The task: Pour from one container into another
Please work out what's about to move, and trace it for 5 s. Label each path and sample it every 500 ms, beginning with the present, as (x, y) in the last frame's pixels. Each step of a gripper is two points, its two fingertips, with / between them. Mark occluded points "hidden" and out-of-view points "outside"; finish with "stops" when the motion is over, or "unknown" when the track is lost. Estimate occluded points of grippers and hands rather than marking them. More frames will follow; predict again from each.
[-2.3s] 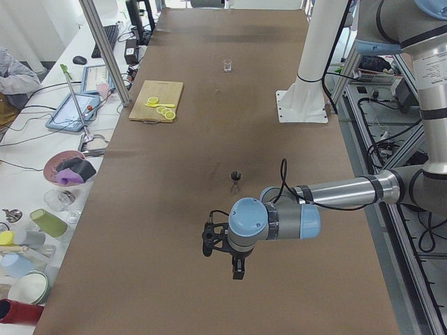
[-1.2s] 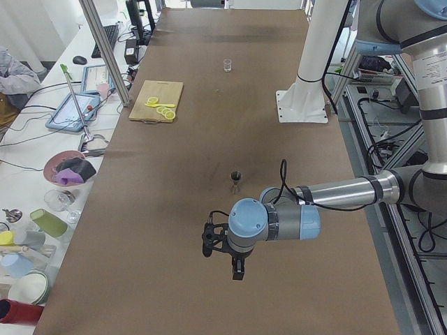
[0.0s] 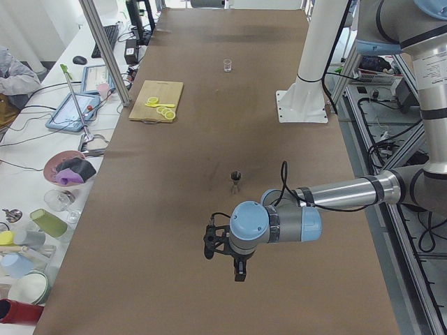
robot's left gripper: (237, 273)/(238, 245) (233, 275)/(235, 247) (235, 281)/(237, 253) (234, 280)/(236, 252) (225, 275)/(228, 247) (211, 255)/(218, 229) (205, 234)/(217, 212) (215, 233)/(225, 211) (218, 236)/(229, 215) (213, 212)/(229, 198) (216, 196)/(234, 187)
robot's right gripper: (224, 7)/(226, 2) (224, 7)/(226, 3) (222, 7)/(223, 2) (219, 6)/(220, 2) (217, 10)/(214, 8) (221, 18)/(214, 17) (220, 28)/(211, 27) (217, 34)/(207, 33) (221, 43)/(208, 42) (225, 48)/(213, 47) (225, 50)/(214, 50)

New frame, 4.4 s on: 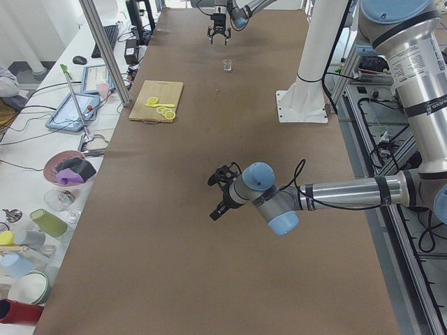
robot's left gripper: (214, 218)/(229, 202) (215, 197)/(233, 187) (219, 191)/(237, 184) (225, 187)/(242, 179) (235, 187)/(252, 178) (233, 181)/(251, 171) (232, 175)/(247, 162) (234, 181)/(246, 167) (233, 191)/(243, 177) (234, 193)/(242, 179) (234, 192)/(241, 181)
robot's right gripper: (225, 47)/(212, 46) (225, 50)/(214, 49) (226, 50)/(214, 50) (230, 55)/(217, 54) (233, 59)/(220, 58) (233, 62)/(220, 62) (232, 64)/(219, 64) (232, 67)/(219, 66) (232, 69)/(219, 69) stops

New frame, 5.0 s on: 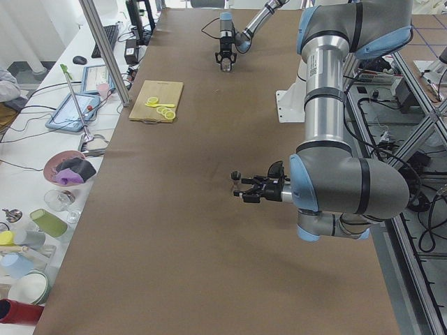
small clear glass: (226, 65) (226, 65) (225, 64) (220, 61) (215, 58) (210, 51) (204, 44) (205, 42) stops
robot's left gripper: (234, 192)/(241, 181) (233, 192)/(239, 184) (234, 191)/(239, 186) (237, 187)/(240, 186) (237, 194)/(241, 186) (238, 198)/(243, 183) (242, 196)/(246, 179) (244, 195)/(249, 178) stops
robot's right gripper: (231, 72)/(221, 71) (229, 72)/(222, 72) (229, 71)/(222, 71) (225, 67)/(218, 67) (219, 65)/(212, 65) (211, 59)/(203, 59) (208, 52)/(200, 52) (209, 48)/(201, 47) stops

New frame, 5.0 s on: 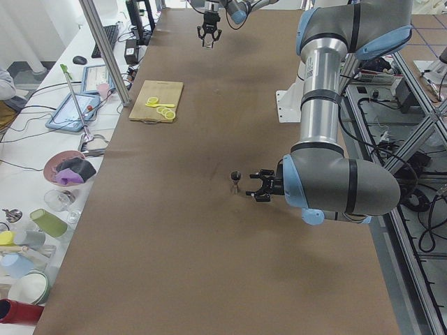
steel jigger: (236, 182) (236, 182) (236, 182) (236, 179) (235, 173) (235, 166) (233, 150) (230, 139) (226, 136) (224, 134) (223, 133)
robot's left gripper: (246, 192)/(250, 177) (240, 193)/(243, 177) (235, 192)/(236, 178) (232, 191)/(232, 180) (230, 184)/(230, 181) (231, 172)/(231, 168) (231, 148)/(232, 146) (226, 143)/(227, 140) (221, 140)/(222, 138) (221, 135)/(222, 133) (220, 135)/(222, 132)

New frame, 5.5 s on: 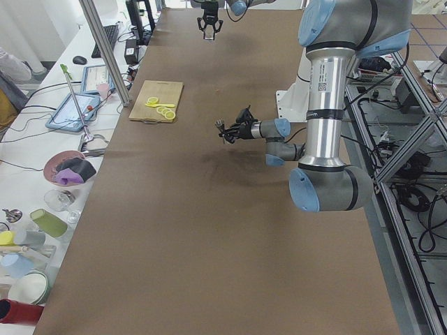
steel jigger: (222, 132) (215, 125) (208, 118) (208, 105) (209, 92) (209, 79) (210, 77) stops
small clear glass: (209, 33) (209, 32) (210, 31) (211, 31) (212, 30) (213, 30) (213, 36) (213, 41) (211, 43) (208, 45) (208, 47)
robot's left gripper: (220, 135)/(221, 133) (215, 134)/(217, 131) (204, 122)/(206, 120) (199, 103)/(201, 102) (200, 85)/(202, 84) (205, 82)/(208, 81) (208, 79)/(210, 78) stops
robot's right gripper: (213, 42)/(205, 41) (213, 41)/(205, 40) (213, 40)/(205, 39) (214, 40)/(205, 39) (215, 41)/(207, 40) (217, 38)/(209, 37) (220, 43)/(211, 42) (217, 49)/(208, 48) (214, 52)/(206, 52) (213, 51)/(205, 52) (211, 53)/(203, 54)

